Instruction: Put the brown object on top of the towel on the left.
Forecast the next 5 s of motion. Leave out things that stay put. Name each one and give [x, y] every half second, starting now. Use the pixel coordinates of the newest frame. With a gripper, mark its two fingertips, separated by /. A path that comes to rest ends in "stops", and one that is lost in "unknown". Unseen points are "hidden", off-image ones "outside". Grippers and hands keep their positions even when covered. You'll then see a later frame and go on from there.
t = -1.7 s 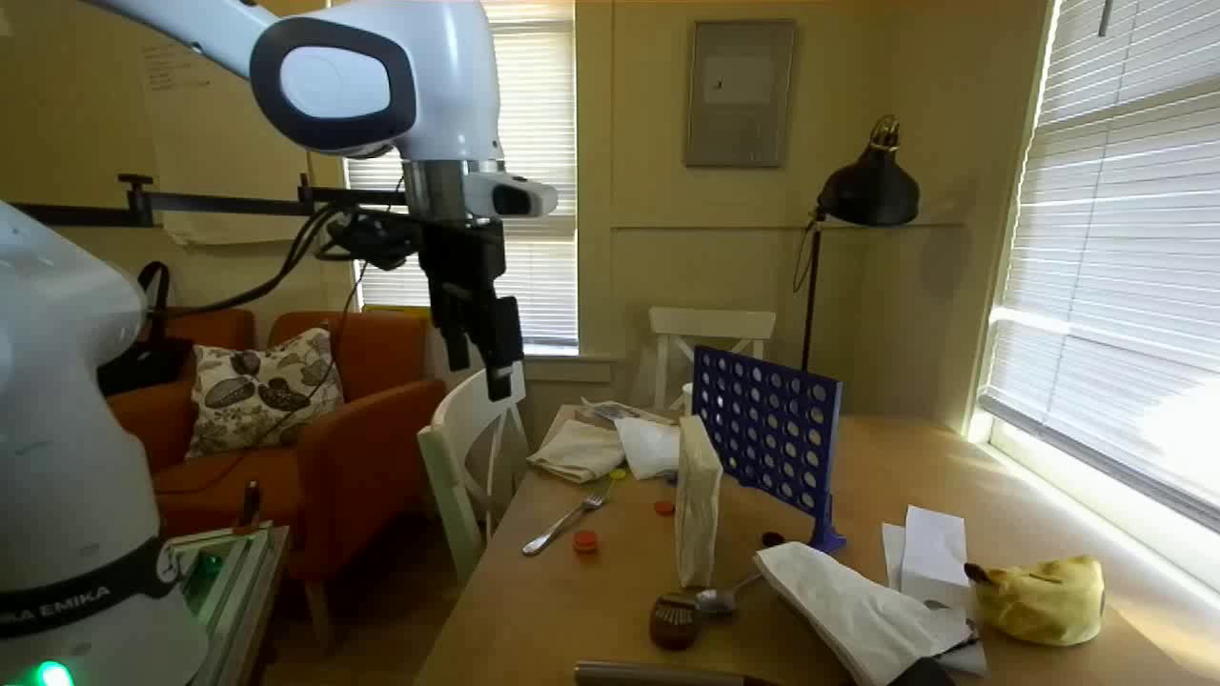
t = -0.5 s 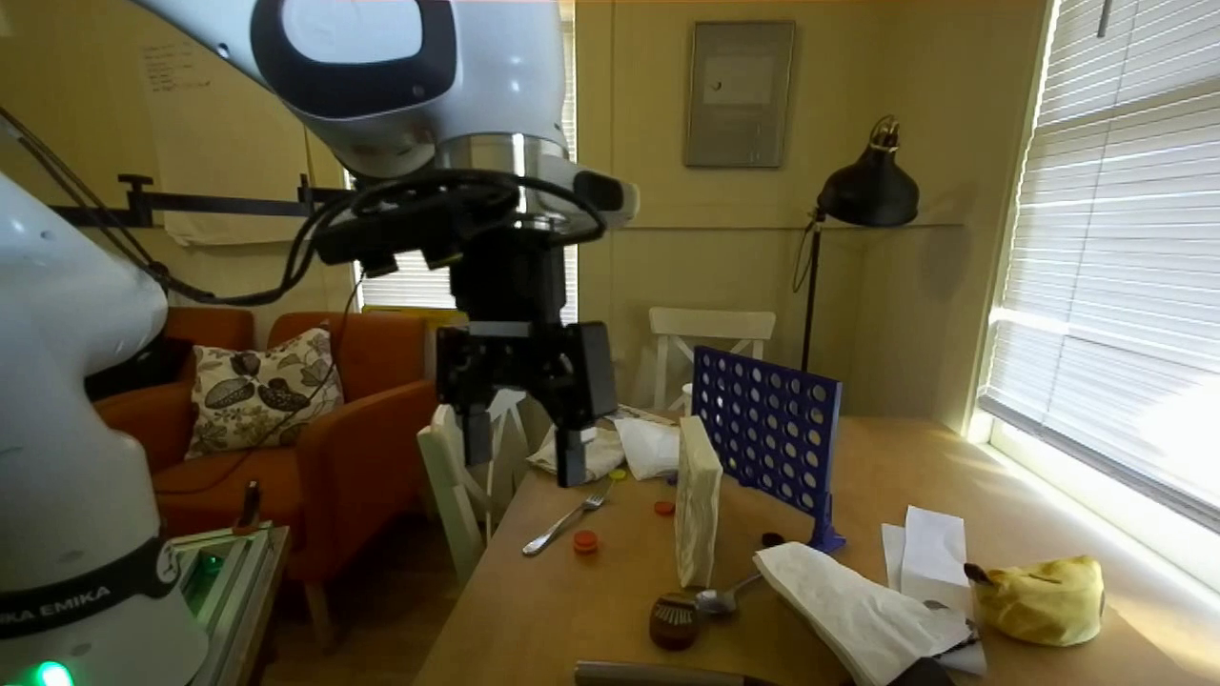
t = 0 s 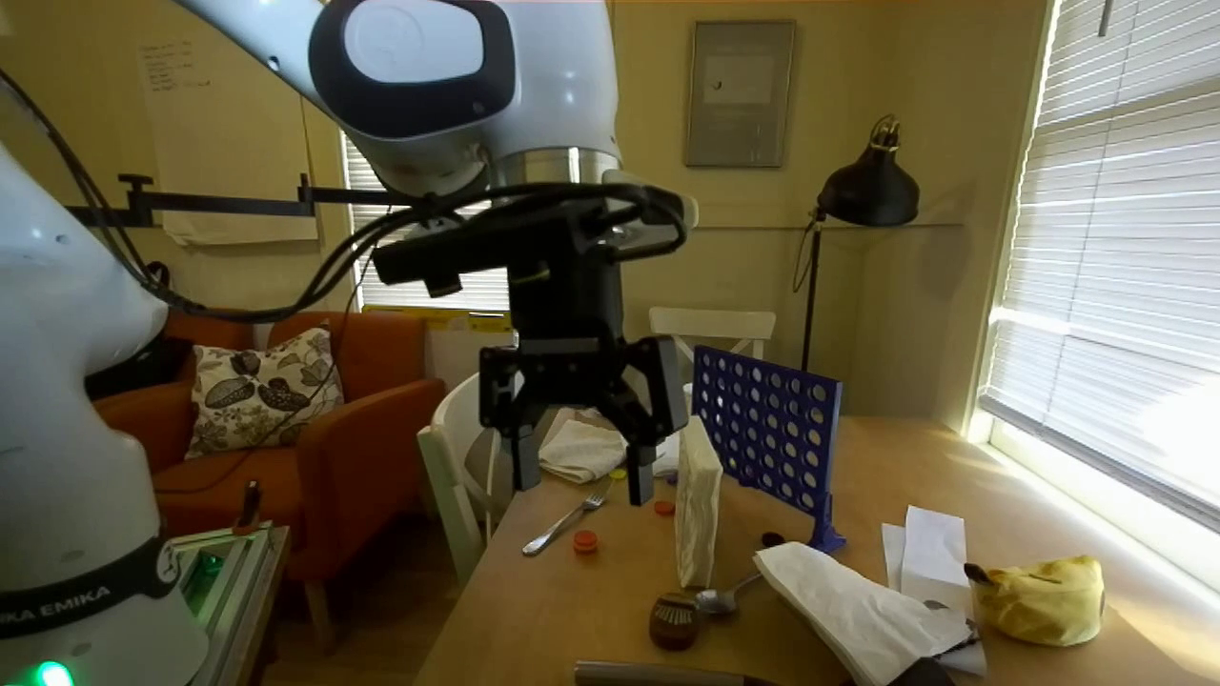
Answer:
brown round wooden object: [673, 621] [673, 621] [673, 621] [673, 621] [673, 621] [673, 621] [673, 621] [673, 621] [666, 613] [650, 594] [636, 552]
gripper: [640, 502]/[534, 489] [640, 502]/[534, 489] [676, 510]/[576, 503] [700, 575]/[617, 560] [705, 585]/[625, 568] [696, 593]/[622, 570] [710, 626]/[634, 605] [725, 633]/[650, 614] [712, 629]/[656, 614] [686, 627]/[642, 613] [664, 540]/[623, 528]

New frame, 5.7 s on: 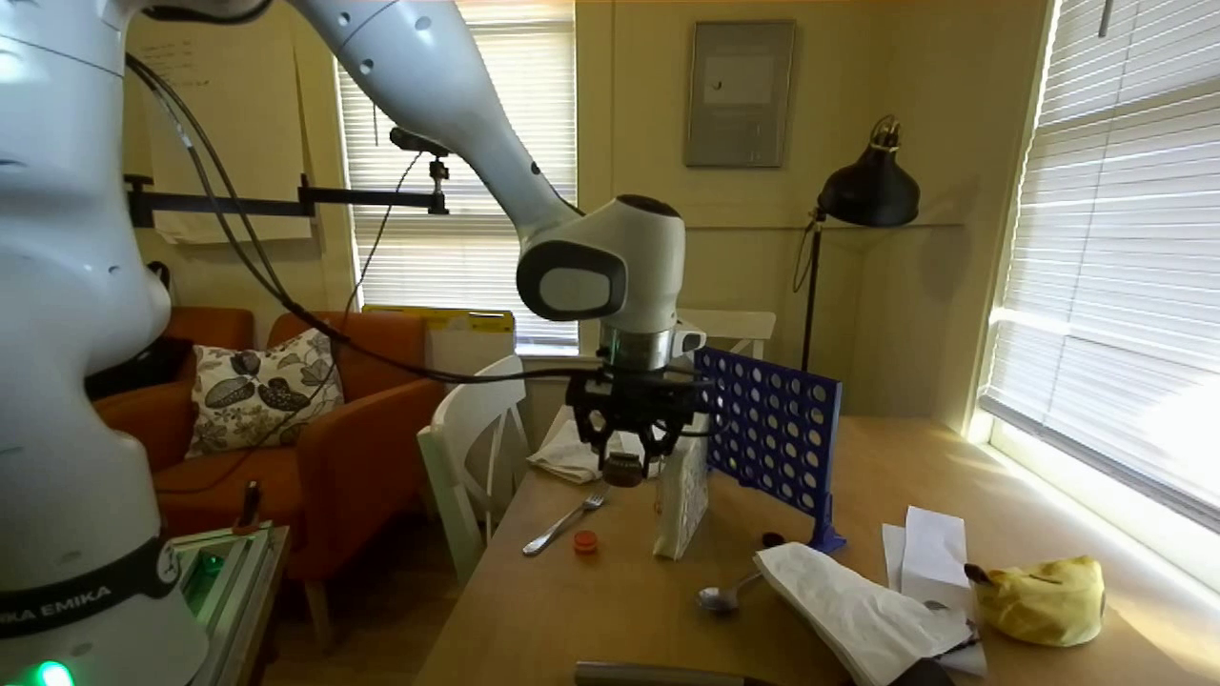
brown round wooden object: [621, 469] [610, 466] [611, 428] [619, 371] [616, 387] [623, 387] [609, 393] [593, 400] [580, 409] [582, 429] [583, 450]
gripper: [643, 474]/[605, 468] [628, 493]/[589, 481] [632, 414]/[593, 406] [640, 368]/[606, 371] [634, 388]/[601, 392] [639, 387]/[606, 391] [640, 401]/[611, 400] [619, 397]/[593, 395] [592, 410]/[567, 407] [594, 429]/[567, 428] [614, 413]/[574, 415]

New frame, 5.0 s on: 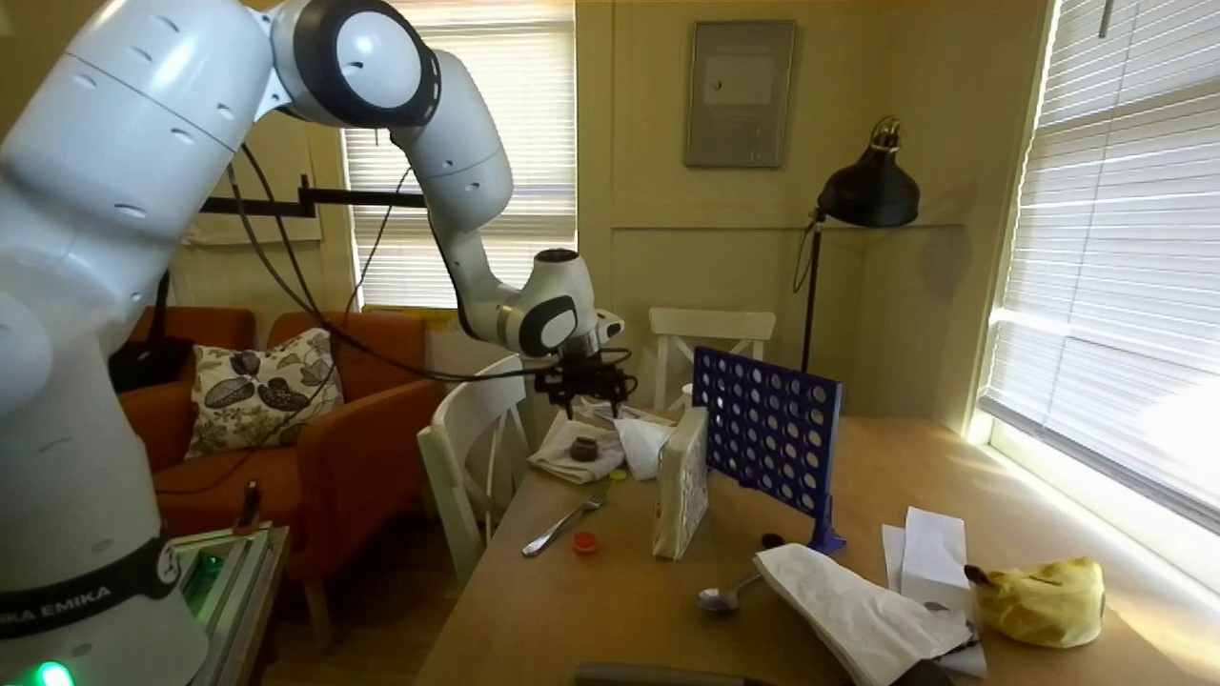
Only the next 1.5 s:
gripper: [614, 413]/[574, 415] [618, 341]/[576, 331] [579, 317]/[542, 292] [575, 318]/[538, 293]

